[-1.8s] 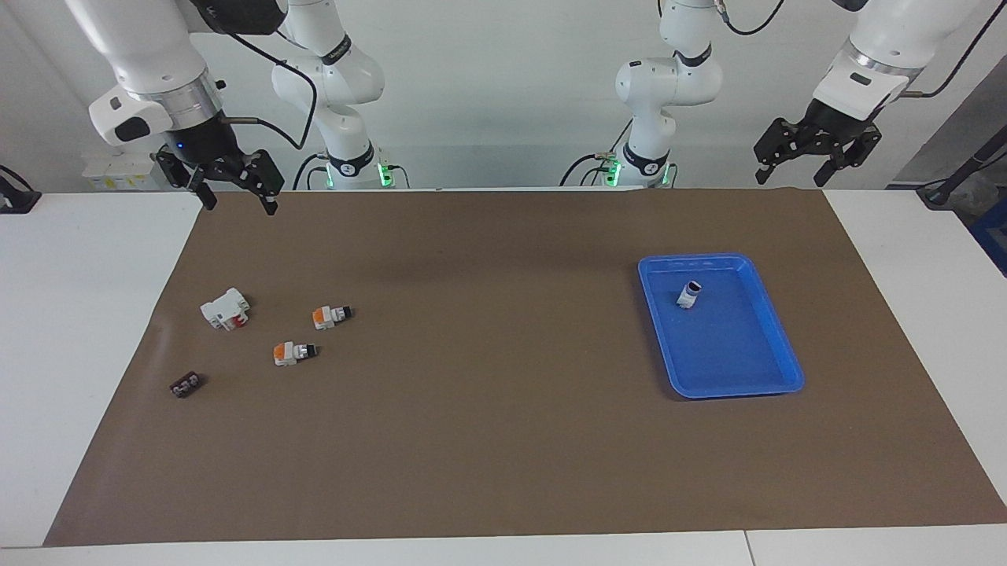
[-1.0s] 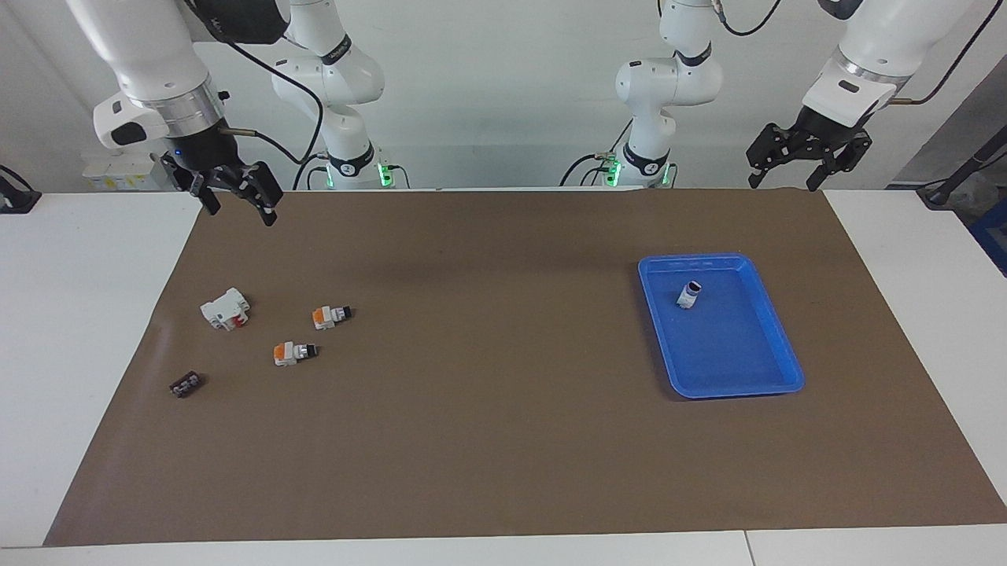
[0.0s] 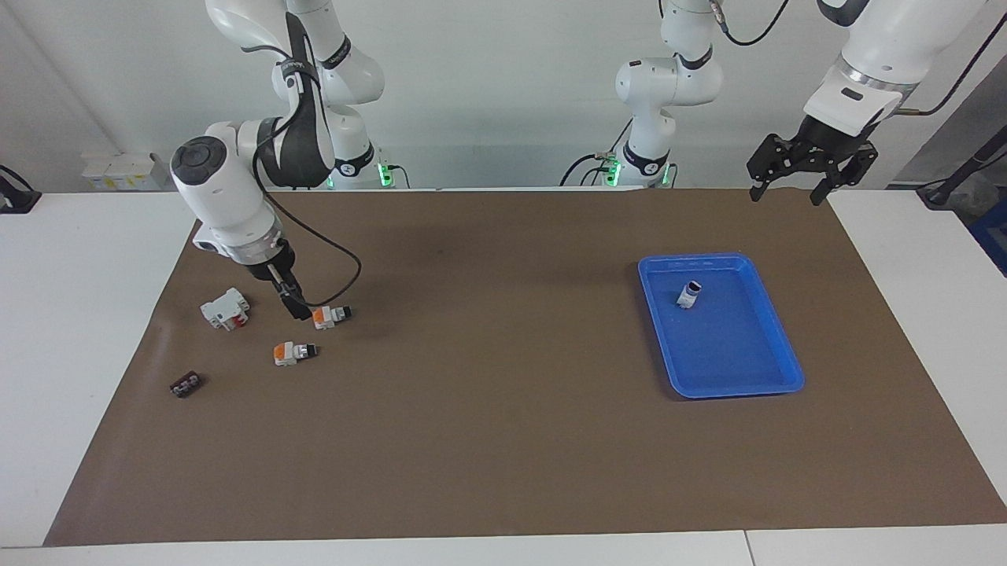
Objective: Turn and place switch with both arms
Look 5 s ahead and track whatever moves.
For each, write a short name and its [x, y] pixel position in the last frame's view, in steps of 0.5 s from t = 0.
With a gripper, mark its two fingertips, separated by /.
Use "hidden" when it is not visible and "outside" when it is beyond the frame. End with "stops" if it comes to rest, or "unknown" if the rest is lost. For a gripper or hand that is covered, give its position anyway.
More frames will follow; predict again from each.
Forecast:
orange and white rotary switch with black knob: [332, 316] [332, 316] [332, 316] [333, 316] [351, 313] [416, 298] [506, 253] [559, 234] [573, 233] stops
robot's left gripper: [758, 196]/[815, 199] [751, 198]/[806, 201] [750, 199]/[806, 202] [749, 200]/[804, 203] [738, 196]/[795, 204] [733, 196]/[789, 204] [668, 184]/[713, 195] [623, 179]/[657, 178] [598, 193]/[622, 189] [589, 211]/[606, 205] [584, 227]/[595, 222]
robot's right gripper: [292, 284]/[308, 317] [312, 294]/[318, 327] [319, 305]/[325, 338] [327, 314]/[331, 336] [351, 312]/[352, 328] [430, 295]/[429, 312] [506, 254]/[507, 273] [559, 235]/[559, 254] [570, 233]/[570, 251] stops

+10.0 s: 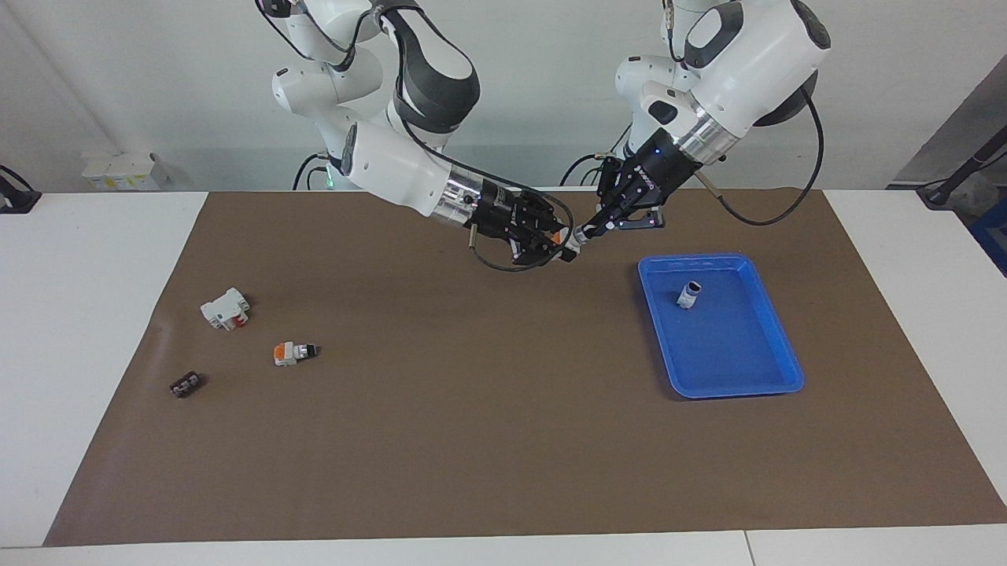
orange and white rotary switch with black knob: [574, 239] [587, 247] [605, 258] [648, 277] [703, 301] [717, 313] stops
robot's left gripper: [593, 229]/[596, 233] [606, 231]/[609, 235] [623, 243]/[626, 247] [661, 260]/[664, 264] [727, 285]/[730, 288] [732, 301]/[735, 305] [725, 294]/[739, 305] [706, 273]/[746, 296] [695, 264]/[740, 282] [696, 249]/[748, 260] [729, 208]/[789, 215]
robot's right gripper: [573, 238]/[573, 256] [565, 224]/[566, 259] [519, 208]/[526, 238] [417, 237]/[448, 255] [276, 255]/[327, 266] [243, 217]/[298, 228] [230, 202]/[286, 211] [219, 204]/[276, 212] stops

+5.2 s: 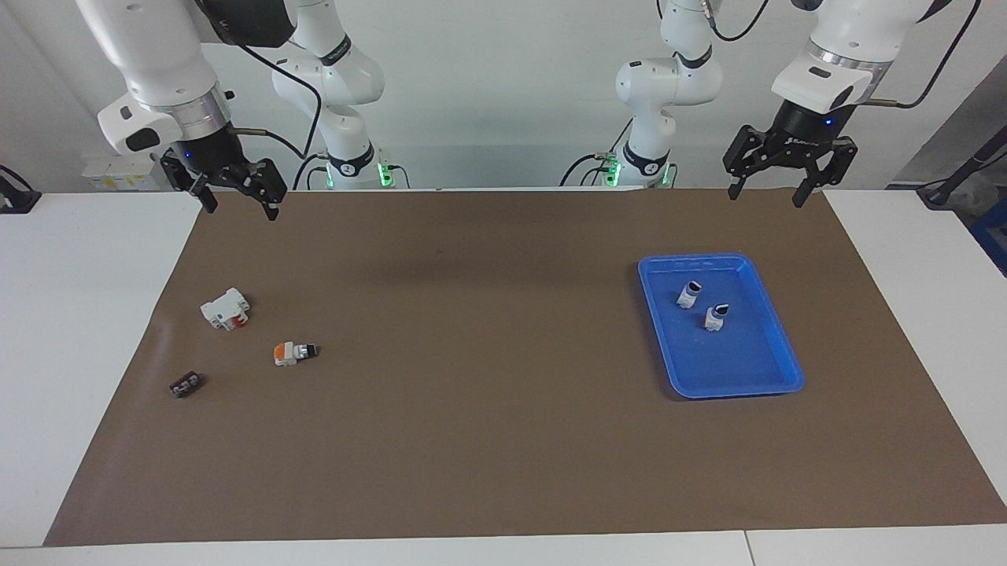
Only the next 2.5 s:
robot's left gripper: [736, 196]/[796, 202] [733, 179]/[790, 182] [738, 180]/[796, 181] [741, 180]/[799, 181] [744, 179]/[802, 180] [769, 175]/[828, 176]

